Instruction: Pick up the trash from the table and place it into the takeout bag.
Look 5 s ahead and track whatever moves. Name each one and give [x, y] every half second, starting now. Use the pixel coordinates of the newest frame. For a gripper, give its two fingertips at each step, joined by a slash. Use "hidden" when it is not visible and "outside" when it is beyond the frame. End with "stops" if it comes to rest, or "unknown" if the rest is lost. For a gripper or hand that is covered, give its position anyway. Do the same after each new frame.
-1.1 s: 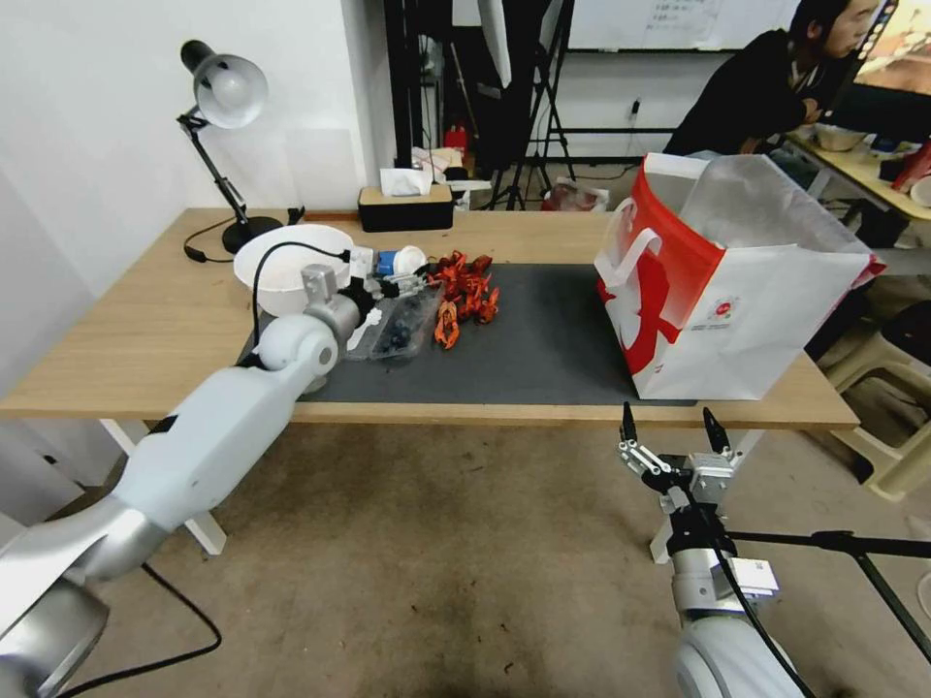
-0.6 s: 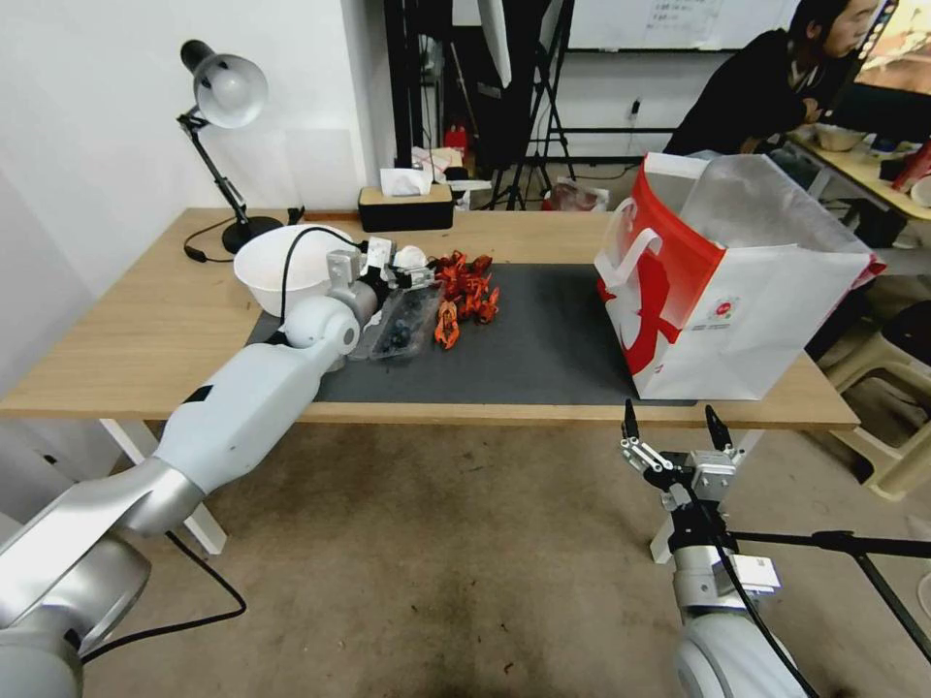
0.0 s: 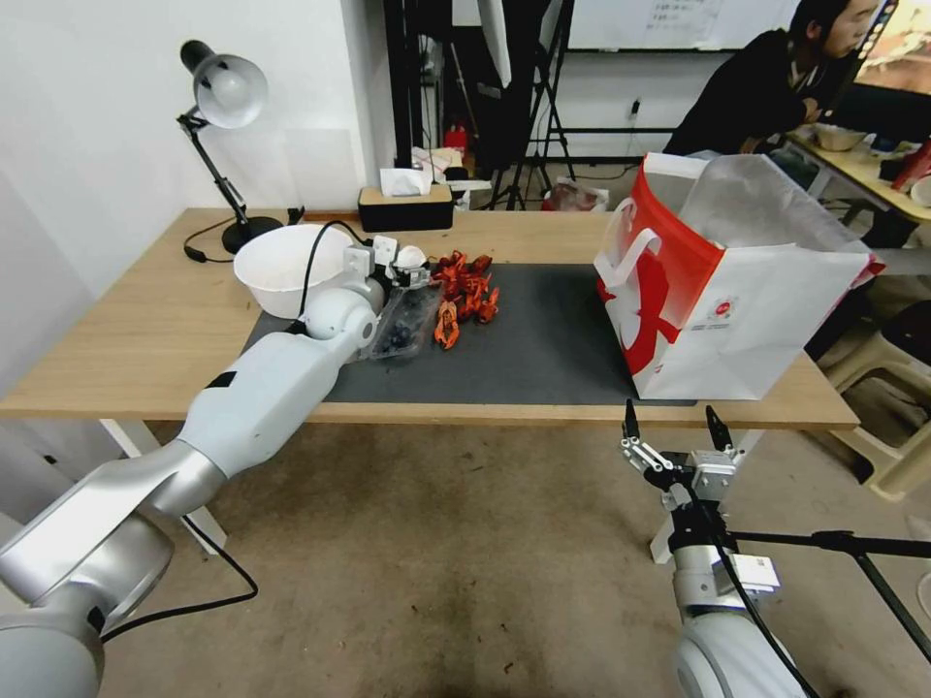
blue and white lidded paper cup: [399, 263] [399, 263] [402, 261] [402, 259] [402, 256] [404, 247] [415, 228] [509, 170] [641, 143] [723, 157] hidden
robot's left gripper: [381, 255]/[428, 263] [382, 258]/[427, 265] [388, 260]/[421, 266] [389, 262]/[413, 267] [396, 266]/[403, 267] [397, 263]/[404, 264] [415, 232]/[421, 234] [494, 178]/[500, 181] [628, 152]/[634, 157] [692, 179]/[698, 185] [691, 187]/[708, 207]

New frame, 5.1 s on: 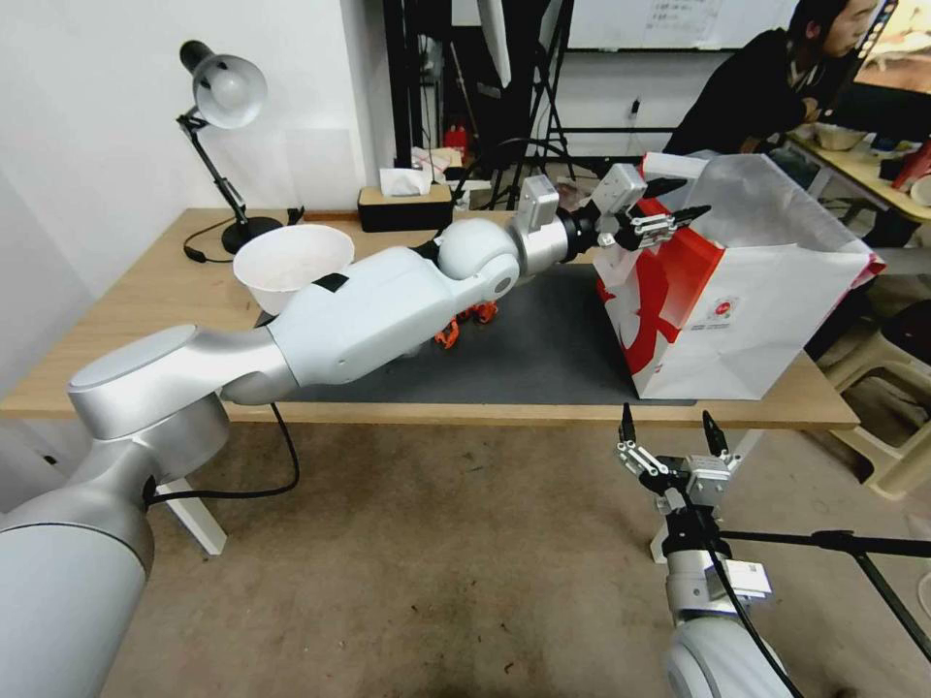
robot's left gripper: [687, 182]/[710, 209] [600, 145]/[658, 173] [471, 173]/[524, 190] [378, 204]/[431, 215] [315, 238]/[369, 247] [282, 280]/[338, 287] [285, 313]/[344, 322] [278, 346]/[340, 356] [266, 361]/[328, 369] [255, 370]/[317, 376] [250, 369]/[313, 374]

